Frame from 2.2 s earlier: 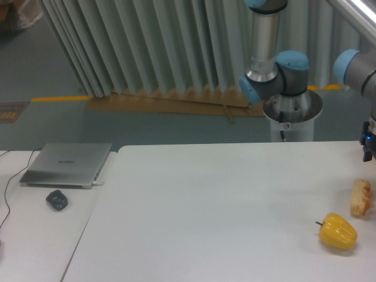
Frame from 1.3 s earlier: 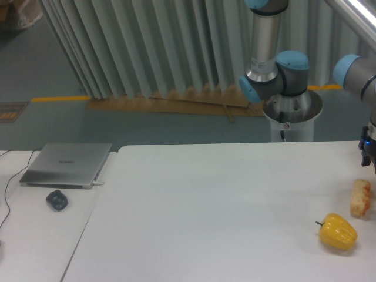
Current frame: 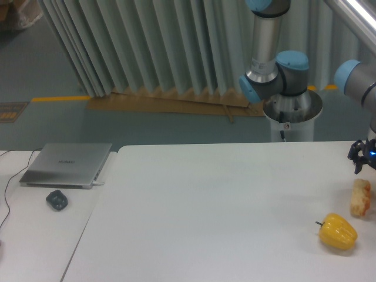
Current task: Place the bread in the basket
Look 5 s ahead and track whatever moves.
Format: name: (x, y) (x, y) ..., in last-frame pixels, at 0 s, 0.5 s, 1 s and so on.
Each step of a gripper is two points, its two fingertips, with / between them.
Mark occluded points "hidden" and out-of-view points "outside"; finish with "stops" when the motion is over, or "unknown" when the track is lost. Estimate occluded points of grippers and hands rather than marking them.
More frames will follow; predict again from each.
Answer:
gripper: outside/(360, 173) outside/(353, 175) outside/(349, 178) outside/(354, 177) (374, 196)/(345, 177) (370, 199)/(341, 180) (372, 201)/(344, 181) (370, 202)/(343, 182) (367, 203)/(344, 186) (363, 201)/(350, 190) (362, 199)/(351, 190)

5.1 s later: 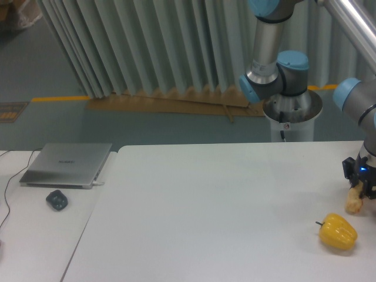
bread stick: (356, 196) (357, 193) (358, 189) (362, 179) (369, 171) (374, 168) hidden hidden hidden hidden hidden
gripper: (362, 199)/(351, 190) (363, 197)/(355, 190) (363, 191)/(356, 186) (364, 181)/(358, 175) outside/(371, 167) outside outside outside outside outside outside

